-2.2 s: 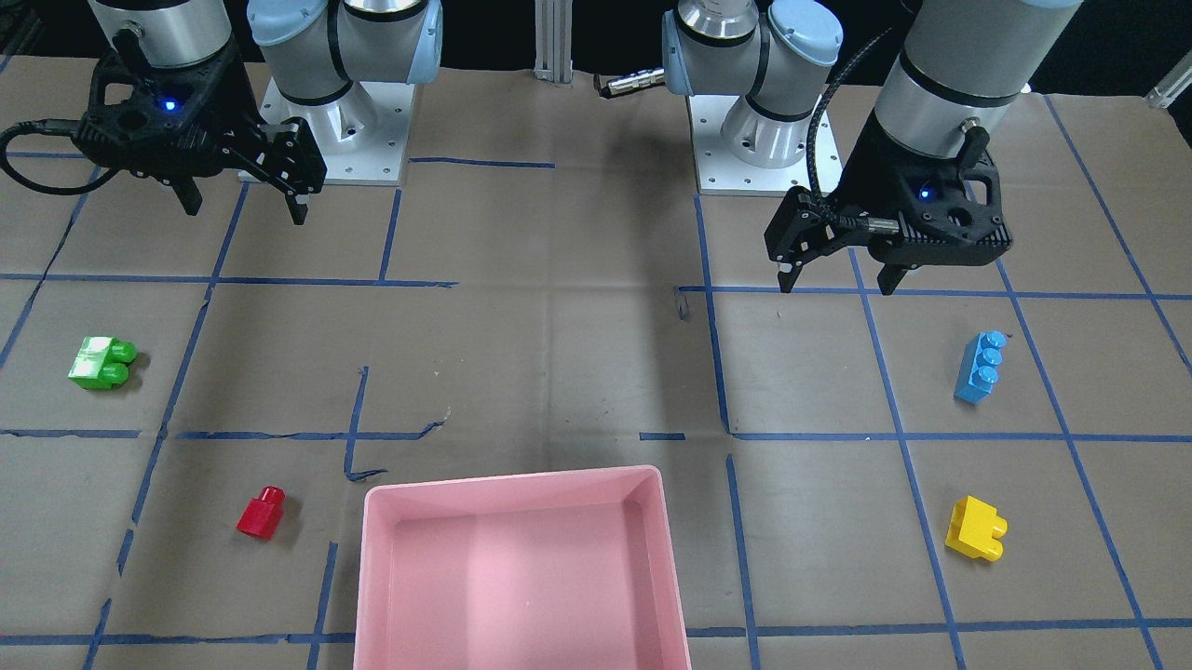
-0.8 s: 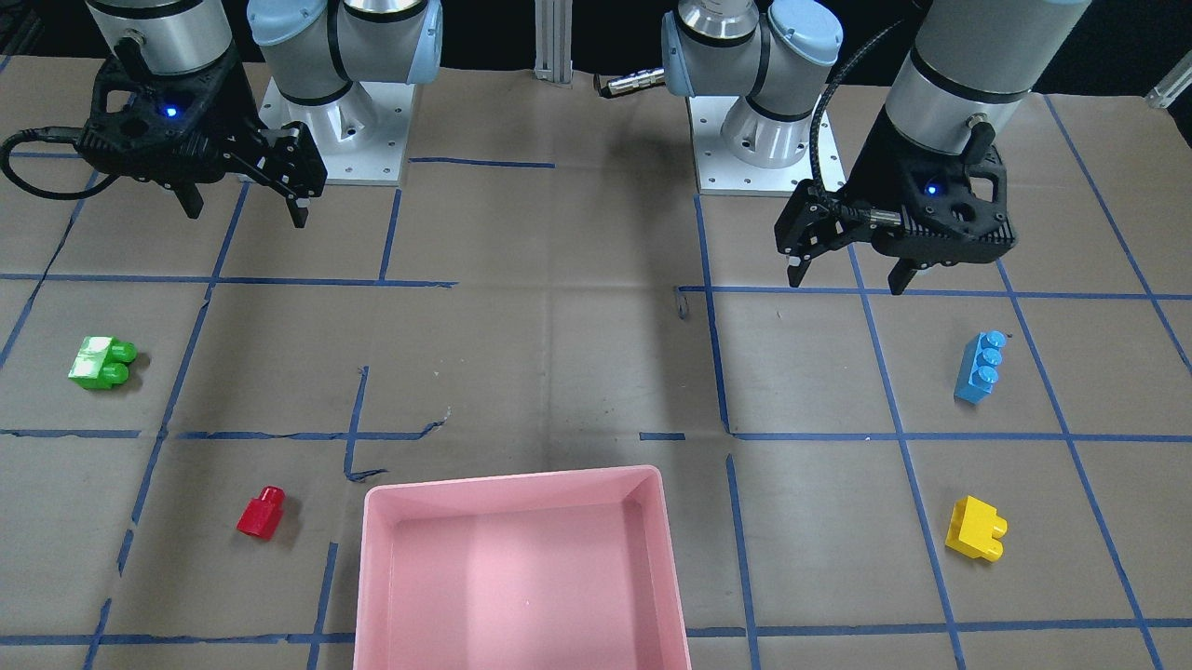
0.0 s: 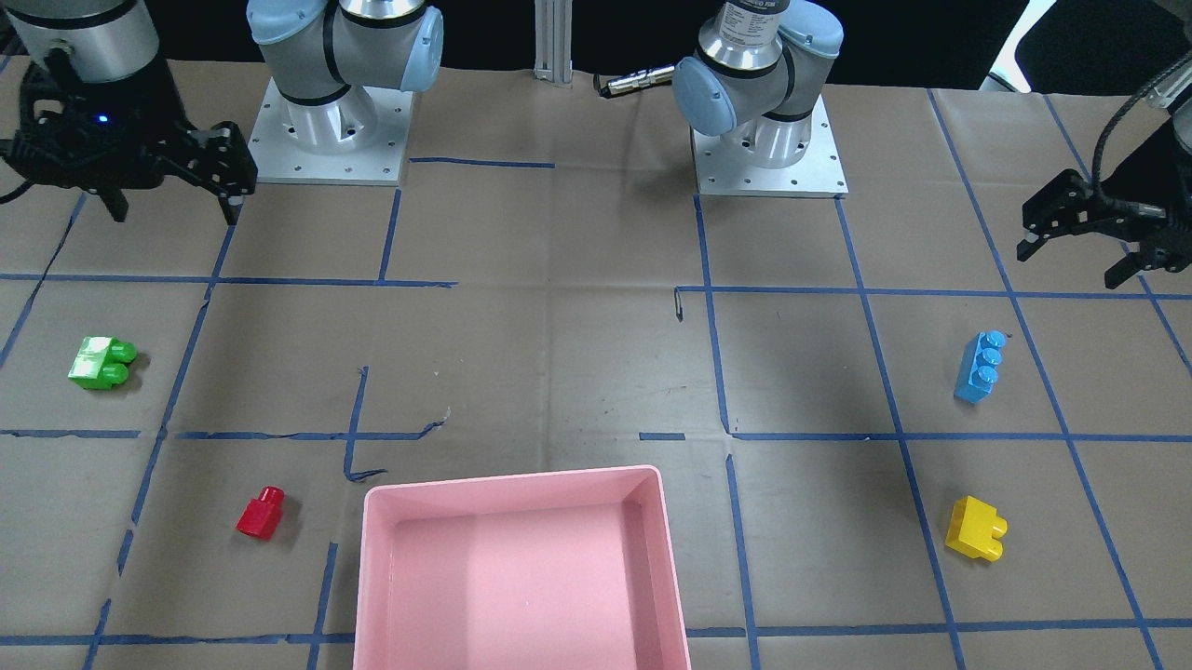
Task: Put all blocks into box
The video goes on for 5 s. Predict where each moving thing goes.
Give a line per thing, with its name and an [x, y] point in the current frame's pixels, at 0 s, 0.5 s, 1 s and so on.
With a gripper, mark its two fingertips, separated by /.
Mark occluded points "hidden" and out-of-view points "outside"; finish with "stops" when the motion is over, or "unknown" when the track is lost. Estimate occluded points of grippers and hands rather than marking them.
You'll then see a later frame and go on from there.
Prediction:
green block: [102, 363] [102, 363] [102, 363] [102, 363] [102, 363] [102, 363] [102, 363] [102, 363] [101, 364] [101, 365] [76, 357]
blue block: [981, 367] [981, 367] [981, 367] [981, 367] [981, 367] [983, 368] [984, 371] [999, 373] [1050, 376] [1101, 379] [1048, 458]
robot's left gripper: [1103, 283]/[1022, 257] [1141, 277]/[1068, 248] [1119, 337]/[1050, 309] [1050, 367]/[985, 342] [1023, 383]/[962, 358] [1009, 388]/[951, 361] [994, 386]/[959, 370] [1001, 386]/[978, 376] [1073, 391]/[1046, 380] [1114, 399]/[1083, 390] [1069, 466]/[1034, 459]
robot's right gripper: [228, 221]/[126, 217] [124, 242]/[34, 254] [105, 284]/[22, 305] [107, 309]/[27, 324] [107, 318]/[30, 330] [105, 331]/[34, 332] [118, 351]/[50, 351] [127, 356]/[60, 356] [135, 357]/[71, 358] [134, 358]/[74, 359] [111, 355]/[66, 356]

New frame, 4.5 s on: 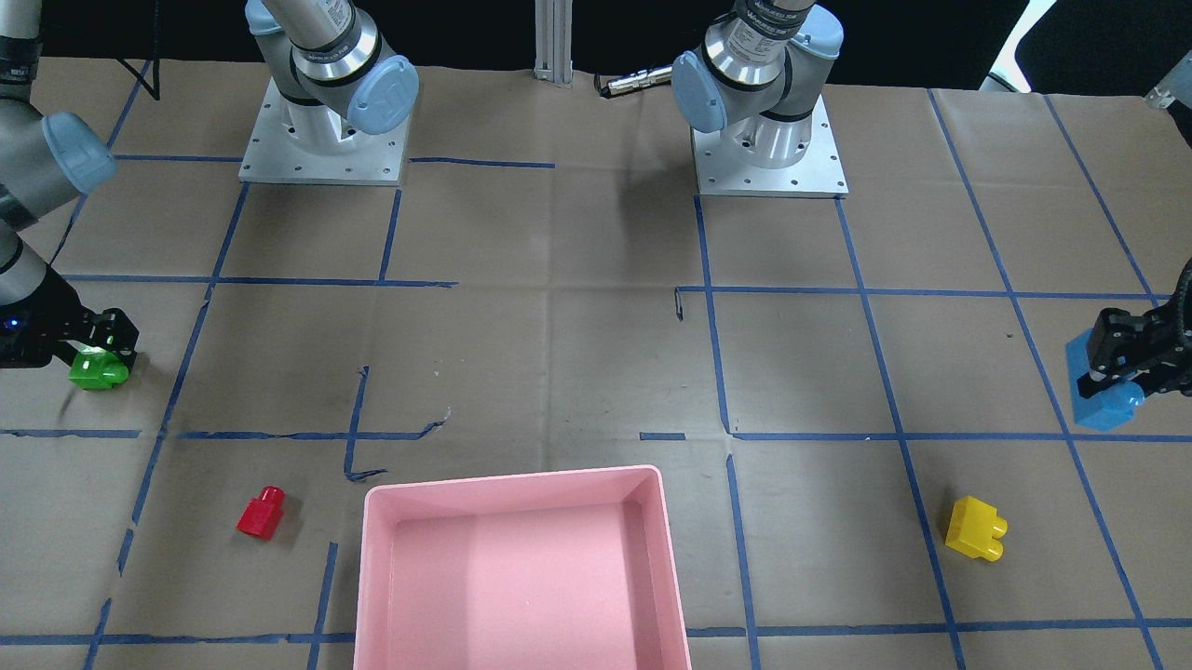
green block: [101, 365] [74, 356] [50, 342] [27, 324] [95, 314] [171, 311] [249, 312] [330, 330] [406, 394] [452, 460] [498, 527]
blue block: [1105, 380] [1043, 464] [884, 531] [674, 589] [621, 608] [584, 622] [554, 634] [533, 642] stops
robot's left gripper: [1112, 402]/[1080, 393] [1064, 475]/[1029, 469] [896, 601]/[858, 599] [689, 610]/[654, 610] [623, 614]/[590, 616] [622, 621]/[564, 628] [741, 590]/[644, 606] [920, 548]/[819, 553] [1091, 504]/[990, 491] [1170, 493]/[1073, 452] [1128, 515]/[1043, 467]
robot's right gripper: [133, 358]/[74, 359] [109, 355]/[63, 355] [56, 342]/[1, 342] [67, 326]/[6, 326] [133, 320]/[73, 320] [208, 302]/[151, 300] [285, 303]/[231, 301] [370, 325]/[317, 323] [453, 401]/[399, 399] [517, 503]/[463, 502] [556, 565]/[484, 565]

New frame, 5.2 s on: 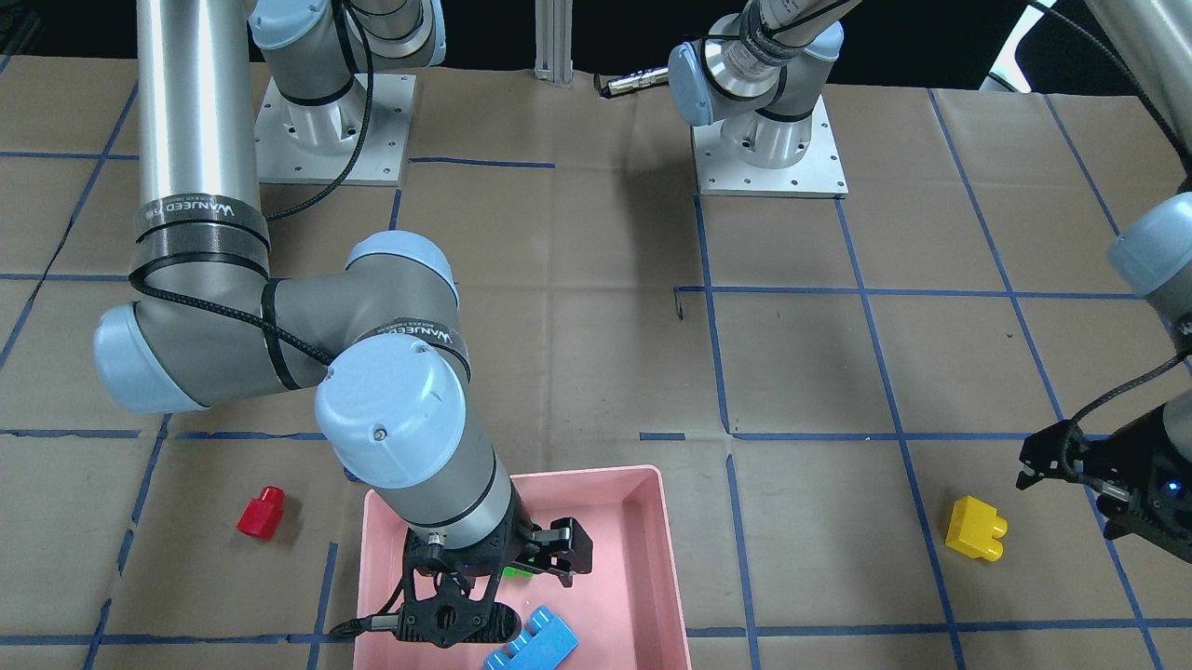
yellow block: [976, 529] [976, 529] [976, 529] [976, 529] [977, 531] [990, 536] [1030, 547] [1070, 559] [1054, 574] [887, 597] [720, 619]
red block: [261, 512] [261, 512] [261, 512] [261, 512] [261, 512] [261, 512] [261, 512] [261, 512] [271, 515] [307, 525] [343, 536]
robot's left gripper: [1102, 531]/[1021, 485] [1046, 564]/[973, 523] [1021, 558]/[954, 520] [1012, 543]/[950, 509] [1014, 552]/[955, 519] [1006, 554]/[954, 524] [1005, 553]/[962, 529] [1070, 579]/[1019, 552] [1112, 598]/[1050, 574] [928, 632]/[864, 625] [702, 653]/[640, 659]
robot's right gripper: [562, 575]/[475, 575] [490, 587]/[400, 585] [342, 558]/[247, 554] [277, 504]/[188, 496] [289, 493]/[217, 484] [290, 505]/[222, 497] [286, 521]/[221, 513] [291, 517]/[229, 510] [280, 512]/[254, 509] [253, 515]/[224, 513] [266, 525]/[232, 526]

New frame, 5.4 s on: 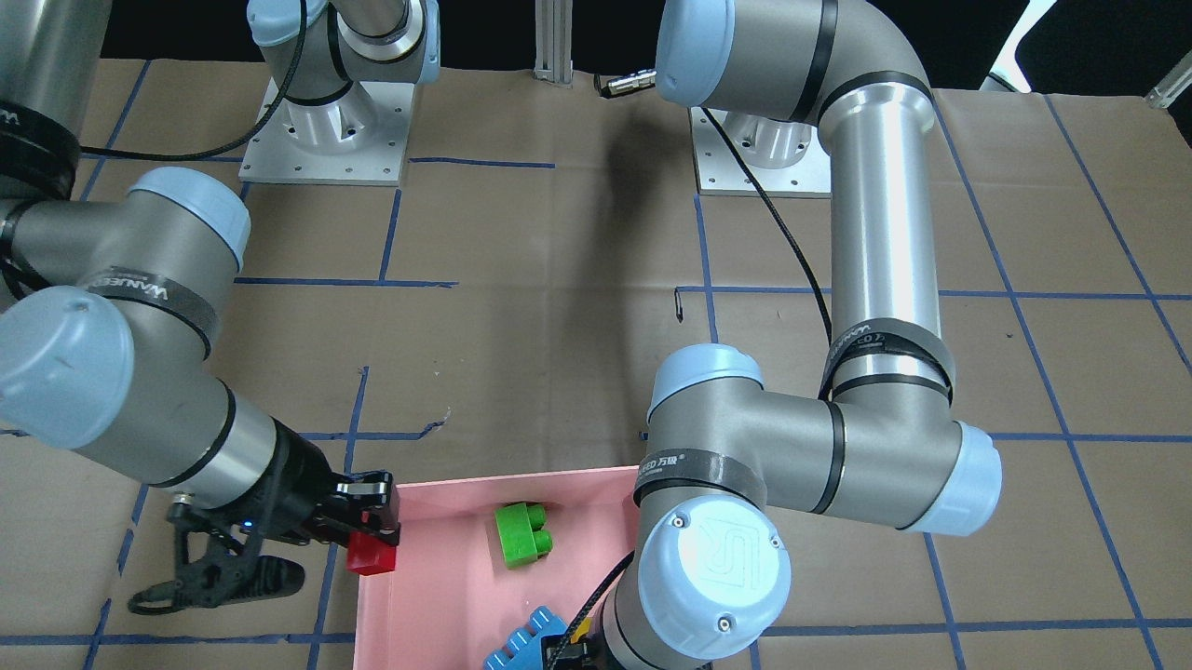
yellow block: [594, 636] [615, 648] [637, 659] stops
red block: [371, 543] [432, 568] [493, 593] stops
robot's left gripper: [637, 660]/[578, 667] [673, 644]/[583, 657] [826, 609]/[729, 617] [932, 468]/[829, 468] [903, 317]/[806, 314] [887, 289]/[795, 286] [885, 286]/[794, 285] [888, 293]/[796, 292] stops
robot's right gripper: [388, 535]/[357, 540] [492, 544]/[454, 552] [505, 532]/[432, 547] [419, 498]/[338, 510] [360, 345]/[267, 362] [380, 217]/[282, 234] [384, 219]/[291, 229] stops

